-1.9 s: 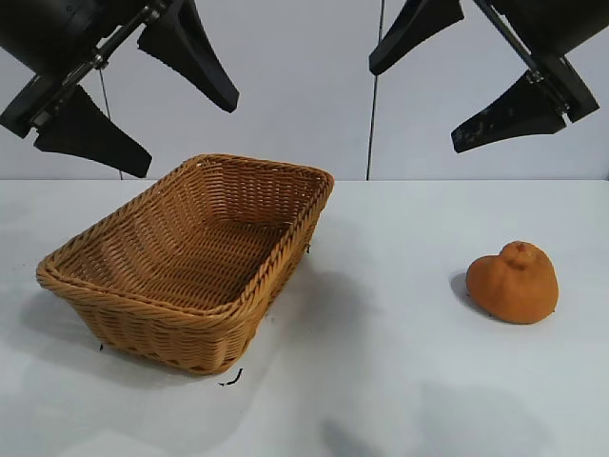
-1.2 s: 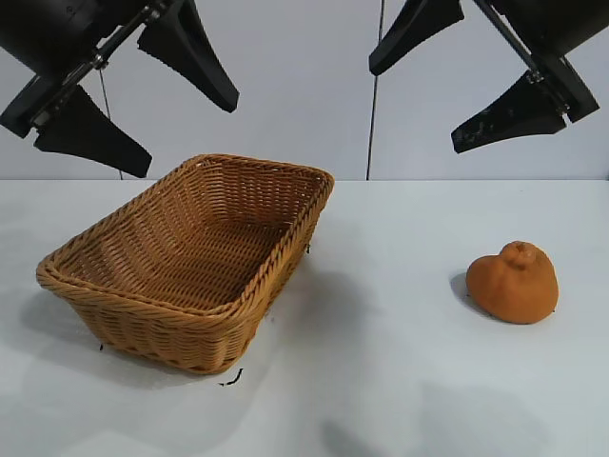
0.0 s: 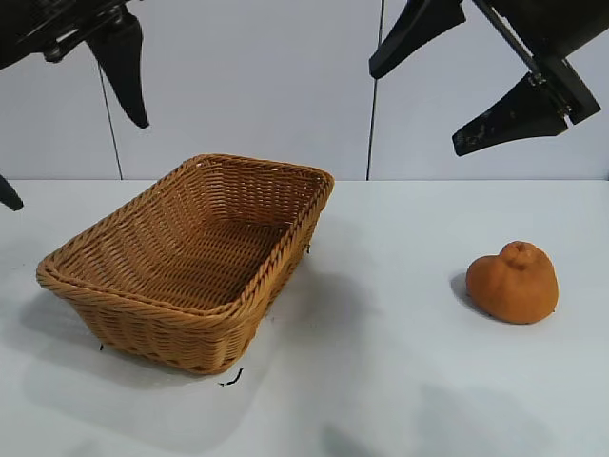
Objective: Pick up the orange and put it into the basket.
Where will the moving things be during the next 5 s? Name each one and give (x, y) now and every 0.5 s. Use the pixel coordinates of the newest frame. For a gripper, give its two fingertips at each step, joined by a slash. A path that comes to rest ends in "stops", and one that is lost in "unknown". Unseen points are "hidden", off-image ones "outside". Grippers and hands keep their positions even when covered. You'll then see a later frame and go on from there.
brown wicker basket: (187, 263) (187, 263) (187, 263) (187, 263) (187, 263) (187, 263) (187, 263) (231, 269) (231, 242) (230, 193) (222, 221)
left gripper: (19, 207)/(145, 126) (32, 254)/(138, 167) (58, 312)/(154, 227) (84, 370)/(171, 287) (99, 369)/(177, 289) (94, 370)/(173, 291) (109, 352)/(150, 302) (124, 338)/(135, 306) (133, 292)/(142, 259) (99, 226)/(109, 196) (59, 217)/(86, 223)

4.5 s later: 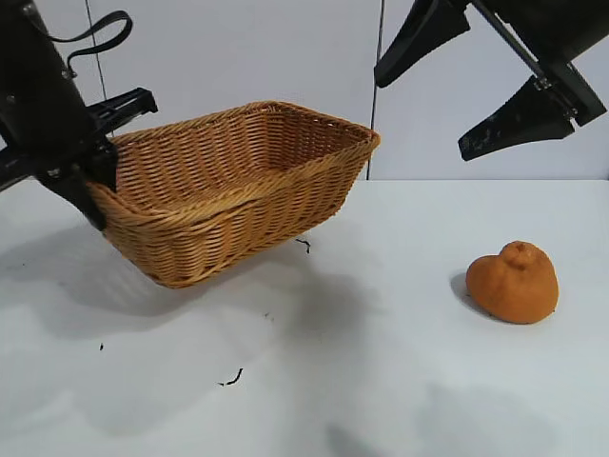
brown wicker basket: (230, 192) (222, 220) (235, 210) (251, 253) (253, 269) (254, 275) stops
left gripper: (101, 227)/(110, 195) (61, 217)/(87, 222) (78, 186)/(107, 202) (104, 227)/(131, 244) (103, 243)/(142, 258) (93, 247)/(164, 238) (58, 186)/(146, 176) (7, 149)/(87, 146) (0, 129)/(41, 123) outside outside

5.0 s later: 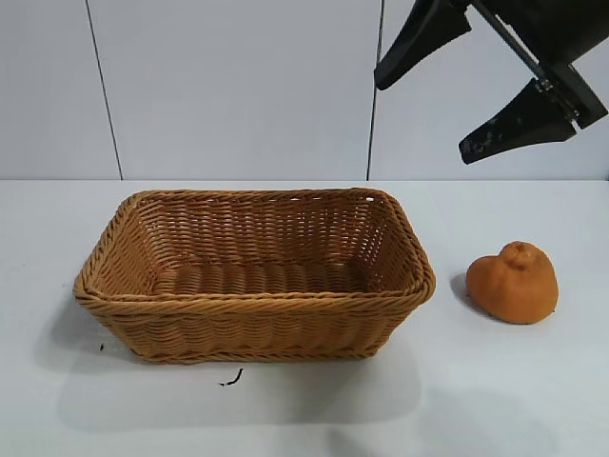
orange with knobbed top: (512, 284) (512, 284) (512, 284) (512, 284) (512, 284) (512, 284) (512, 284) (515, 275) (528, 158) (397, 129) (270, 141)
right gripper: (377, 83)/(462, 155) (377, 83)/(462, 155) (397, 107)/(487, 166) (487, 107)/(588, 132) (513, 184)/(607, 201) (487, 253)/(576, 278) (485, 263)/(567, 285) (512, 261)/(551, 260) (524, 146)/(564, 136) (393, 117)/(433, 104) (266, 129)/(305, 115)

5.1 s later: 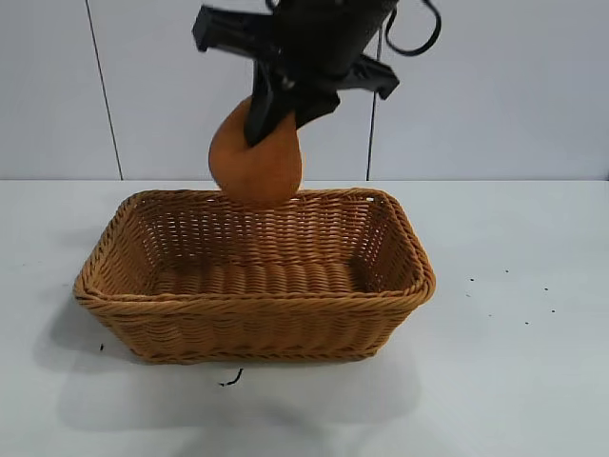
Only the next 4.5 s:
orange with knobbed top: (255, 153) (255, 206) (256, 259) (256, 276) stops
right gripper: (251, 143)/(290, 129) (234, 168)/(296, 160) (218, 194)/(301, 191) (285, 133)/(375, 123) (442, 119)/(532, 114) (508, 129)/(598, 127) outside outside outside outside

